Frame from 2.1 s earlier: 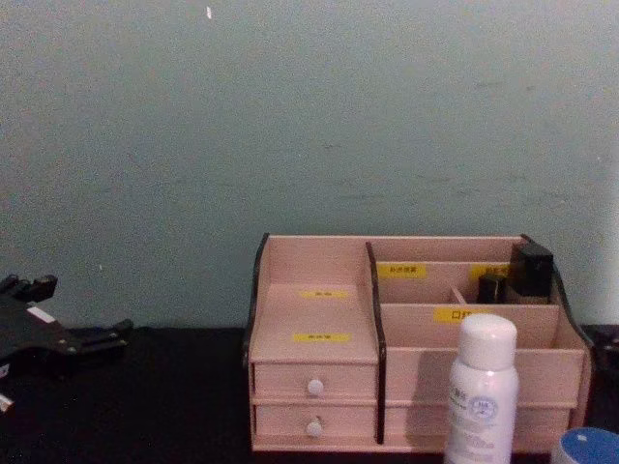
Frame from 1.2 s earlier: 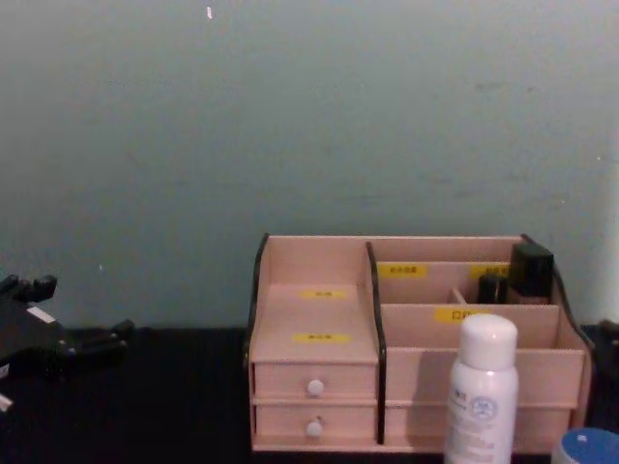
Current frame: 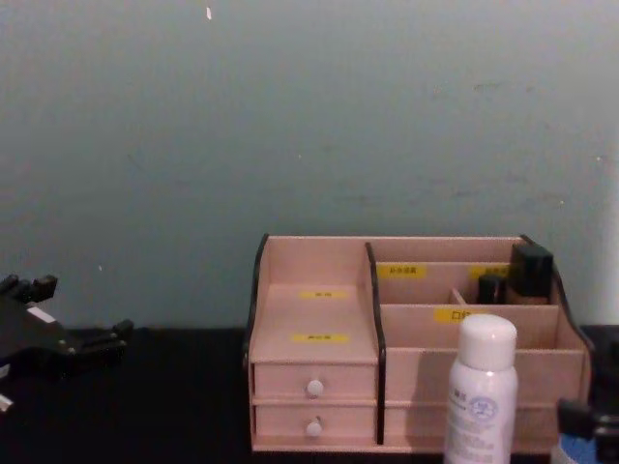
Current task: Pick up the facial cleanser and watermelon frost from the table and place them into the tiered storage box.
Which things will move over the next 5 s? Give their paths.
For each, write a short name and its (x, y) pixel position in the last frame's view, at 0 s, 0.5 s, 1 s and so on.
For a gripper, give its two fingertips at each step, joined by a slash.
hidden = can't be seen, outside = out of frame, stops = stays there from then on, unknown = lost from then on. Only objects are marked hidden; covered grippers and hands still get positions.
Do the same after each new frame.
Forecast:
white spray bottle: (482, 420) (482, 420) (482, 420) (482, 420) (481, 421) (479, 412) (475, 316) (473, 227) (473, 179) (463, 200) (443, 218)
right gripper: (562, 417)/(617, 365) (501, 441)/(550, 380) (468, 434)/(516, 380) (460, 428)/(506, 380) (464, 422)/(501, 385) (467, 410)/(499, 380) (464, 310)/(499, 288) (461, 218)/(495, 204) (459, 170)/(490, 161) (451, 190)/(481, 181) (430, 209)/(460, 198)

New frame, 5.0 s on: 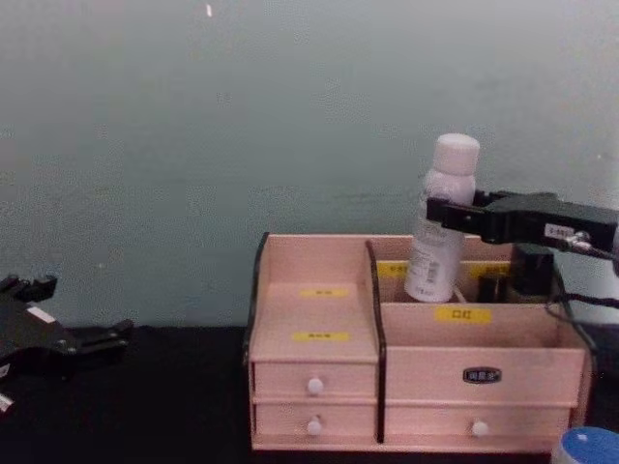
white spray bottle: (443, 218) (431, 237) (429, 261) (430, 270) stops
right gripper: (430, 209)/(460, 198) (418, 228)/(448, 217) (414, 254)/(443, 241) (415, 263)/(444, 250) (420, 250)/(457, 234) (429, 228)/(478, 208) (464, 216)/(521, 193) (516, 242)/(574, 213) outside (588, 451)/(617, 401) outside

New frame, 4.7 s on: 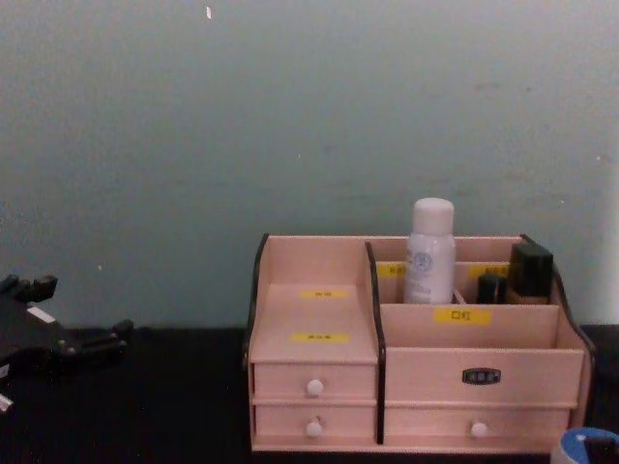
clear jar with blue lid: (586, 462) (586, 462) (586, 462) (586, 462) (586, 462) (582, 458) (577, 451) (572, 444) (496, 359) (426, 289) (386, 279)
right gripper: (588, 451)/(617, 401) outside outside outside outside outside outside (568, 441)/(607, 410) (490, 351)/(527, 324) (418, 277)/(452, 254) (376, 268)/(407, 246)

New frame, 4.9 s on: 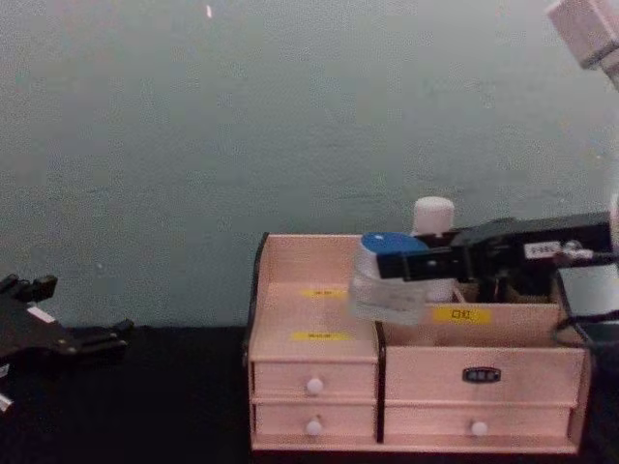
clear jar with blue lid: (391, 277) (369, 283) (348, 288) (326, 294) (326, 293) (325, 298) (324, 304) stops
right gripper: (380, 267)/(411, 245) (359, 271)/(390, 250) (338, 275)/(369, 256) (317, 278)/(348, 261) (317, 278)/(348, 260) (316, 278)/(353, 259) (318, 269)/(366, 247) (354, 255)/(403, 234) (457, 255)/(504, 234) (575, 247)/(617, 227) outside

